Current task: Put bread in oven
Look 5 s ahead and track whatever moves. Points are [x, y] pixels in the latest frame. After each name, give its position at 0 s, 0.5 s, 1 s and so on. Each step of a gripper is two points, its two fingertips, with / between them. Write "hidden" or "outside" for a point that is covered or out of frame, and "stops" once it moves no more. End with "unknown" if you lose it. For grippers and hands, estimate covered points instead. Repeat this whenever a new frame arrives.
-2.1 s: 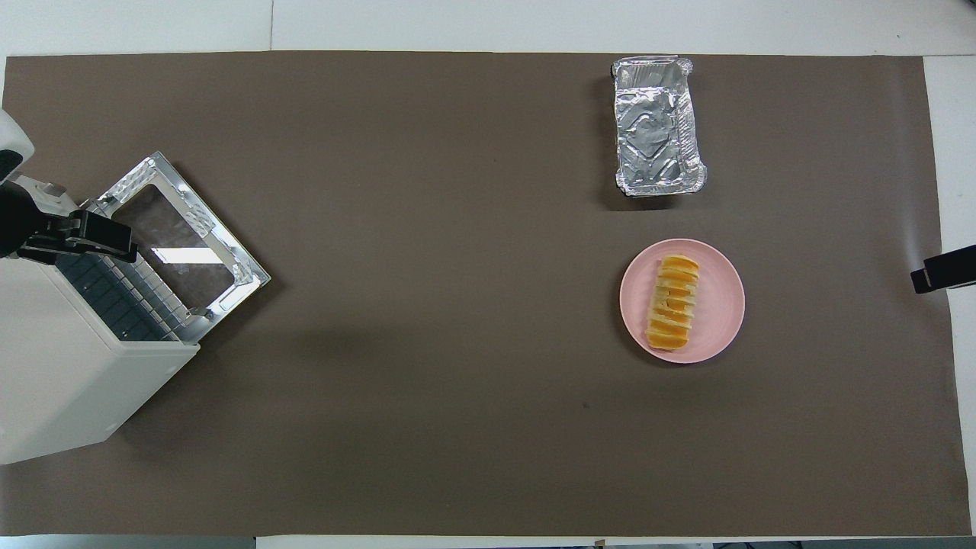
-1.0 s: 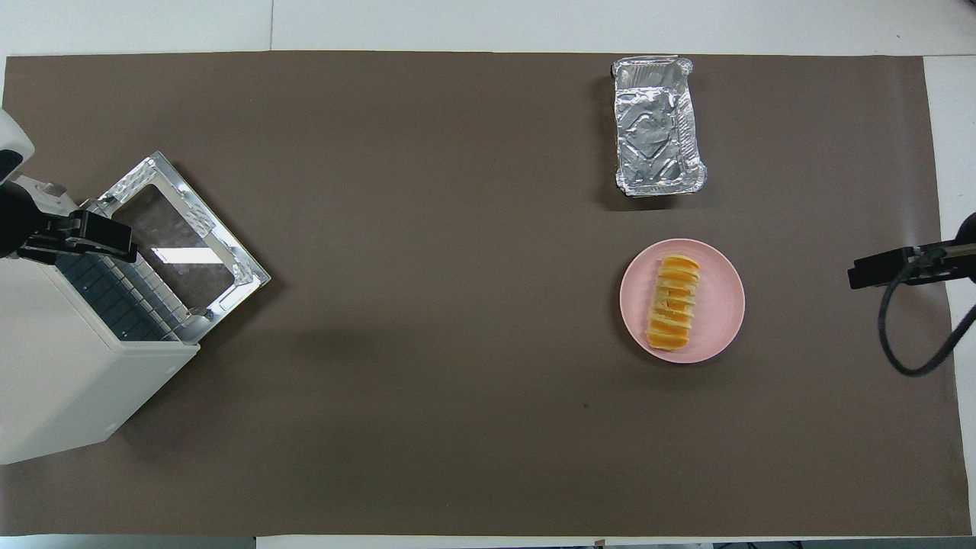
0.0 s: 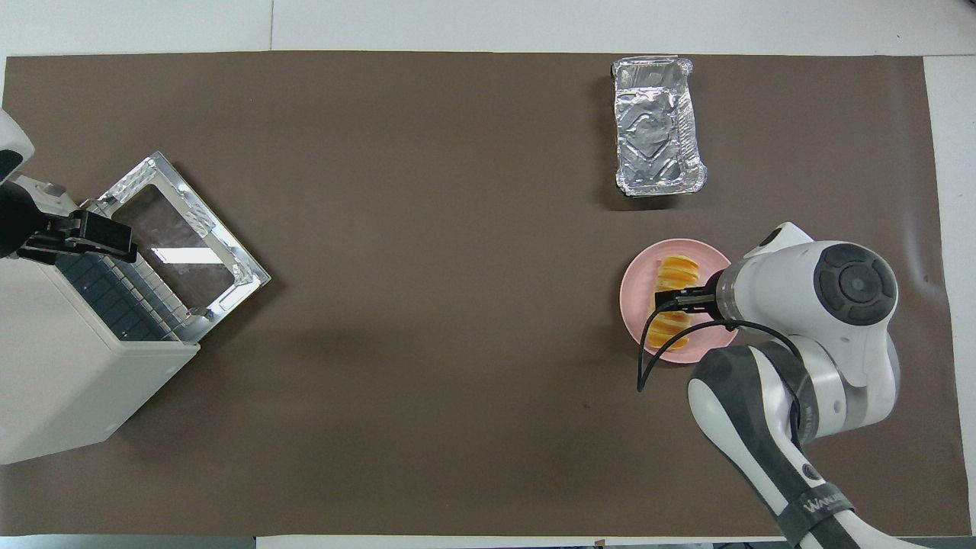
golden ridged bread: [673, 302] [673, 302] [672, 302] [668, 299] [670, 291] [695, 233] [690, 169] [670, 146] [655, 131] [649, 140] [655, 148]
robot's right gripper: [721, 301]/[664, 304] [702, 305]/[648, 309] [696, 304]/[643, 308] [676, 302]/[657, 304] [673, 294]/[666, 295] [699, 234]/[691, 235] [691, 172]/[684, 173] [672, 144]/[665, 146] [660, 133]/[654, 135] [650, 146]/[641, 149] [689, 142]/[646, 155]

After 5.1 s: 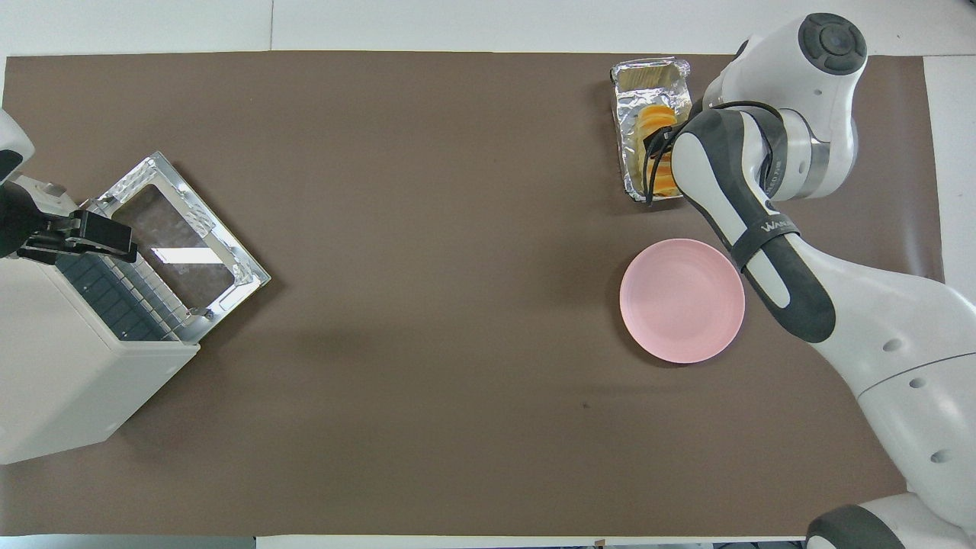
golden ridged bread: [656, 149] [656, 149] [656, 149] [656, 151] [656, 158] [627, 166] [555, 183] [475, 233] [458, 259] [453, 271] [449, 280]
aluminium foil tray: [656, 130] [656, 130] [656, 130] [655, 131] [652, 137] [624, 145] [551, 160] [467, 210] [451, 239] [448, 251] [444, 260]
robot's right gripper: [701, 140]/[654, 152] [722, 128]/[676, 142] [721, 128]/[683, 141] [693, 140]/[683, 143] [687, 146]/[686, 146] [670, 150]/[669, 150] [572, 180]/[571, 180] [505, 226]/[503, 226] [492, 255]/[491, 255] [482, 271]/[481, 271] [502, 266]/[476, 266]

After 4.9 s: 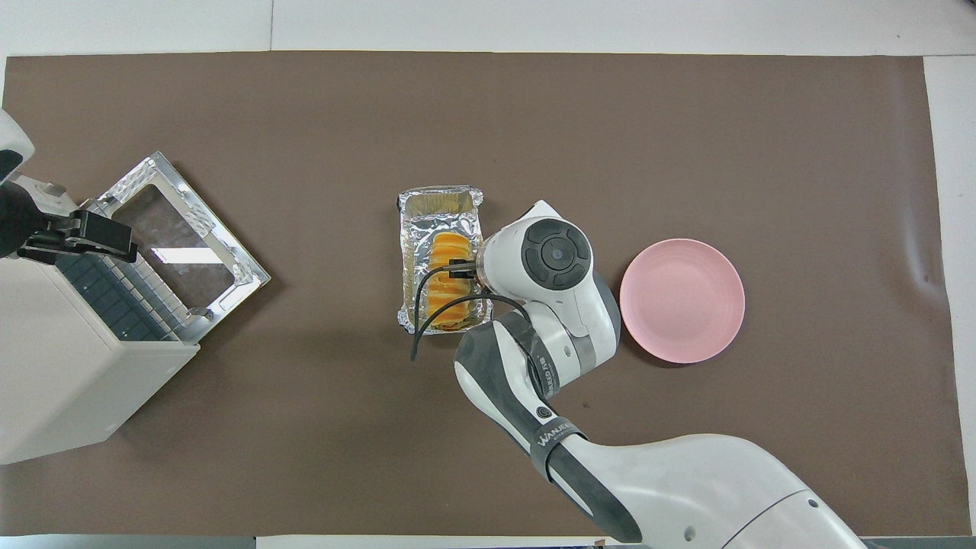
robot's right gripper: [495, 268]/[476, 268] [566, 241]/[511, 234] [653, 212]/[594, 208] [781, 198]/[718, 205] [853, 223]/[785, 237] [942, 258]/[863, 270] [952, 269]/[868, 275] [974, 273]/[886, 278] [965, 273]/[876, 275] [956, 266]/[869, 268] [955, 270]/[869, 271]

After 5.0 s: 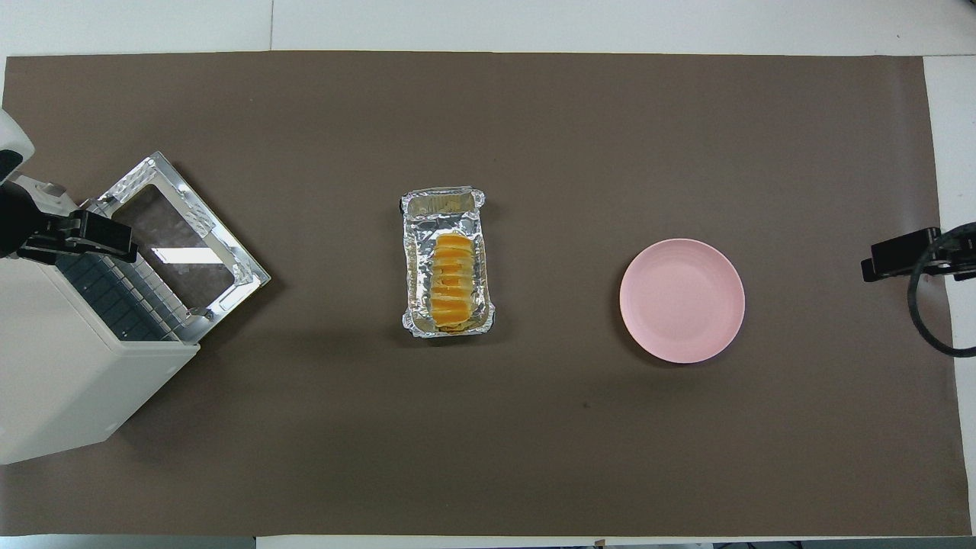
robot's left gripper: [126, 251]/[49, 254] [126, 251]/[49, 254] [126, 251]/[49, 254] [126, 251]/[49, 254] [155, 247]/[77, 248] [352, 242]/[280, 245] [505, 267]/[443, 269] [519, 265]/[463, 269] [512, 263]/[462, 266] [501, 264]/[475, 265] [481, 263]/[480, 263]

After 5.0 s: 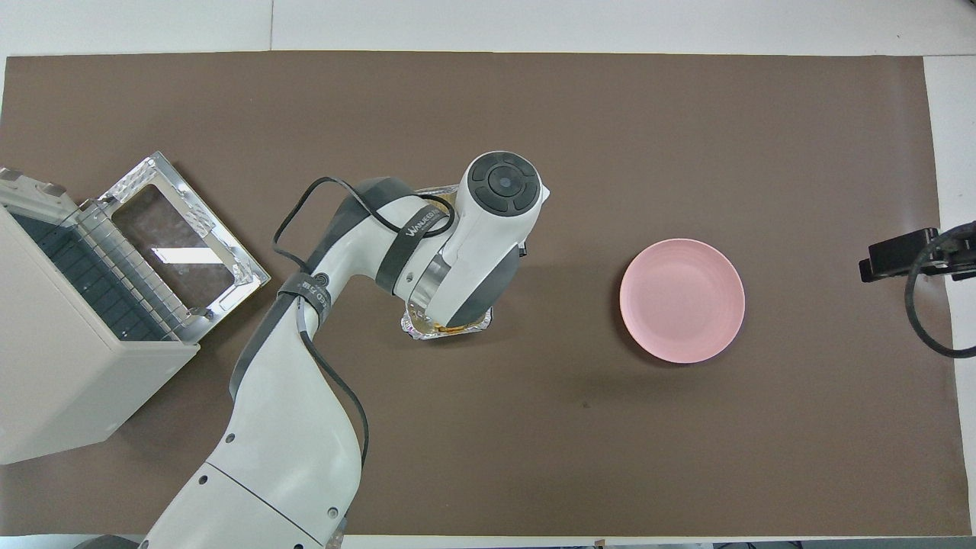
golden ridged bread: [451, 284] [358, 249] [266, 228] [204, 232] [155, 247] [127, 259] [116, 274] stops
aluminium foil tray: [444, 262] [345, 232] [248, 215] [185, 220] [134, 238] [106, 250] [97, 260] [91, 265] [99, 261] stops
robot's left gripper: [478, 261]/[477, 262] [384, 214]/[383, 215] [262, 183]/[261, 184] [202, 198]/[201, 198] [164, 206]/[163, 206] [139, 220]/[137, 221] [126, 238]/[125, 239] [121, 237]/[109, 244] [140, 206]/[81, 240] [136, 168]/[72, 202] [69, 186]/outside

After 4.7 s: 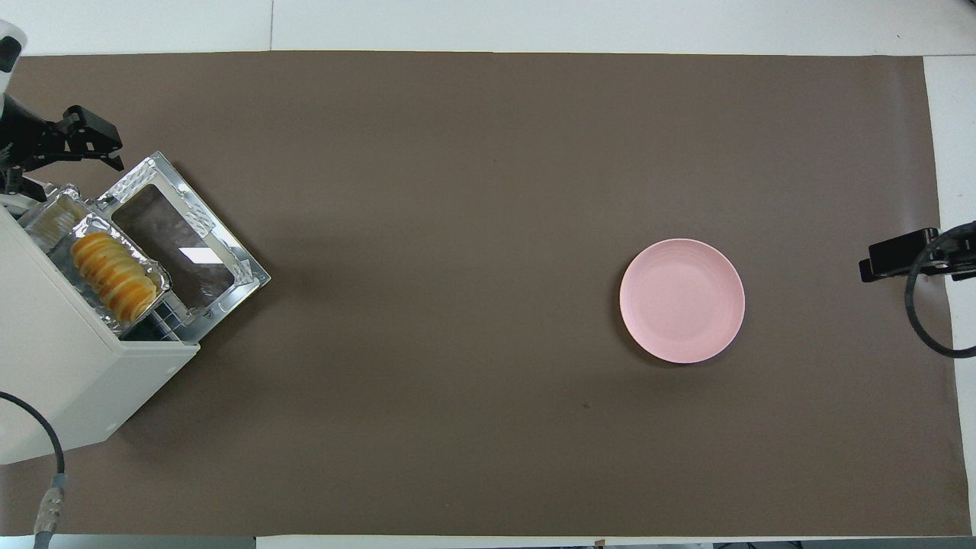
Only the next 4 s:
robot's left gripper: [109, 163]/[36, 191] [47, 200]/outside [53, 199]/outside [81, 200]/[5, 218] [117, 220]/[40, 233] [112, 225]/[31, 235] [111, 224]/[30, 234] [109, 212]/[28, 221] [111, 215]/[31, 221]

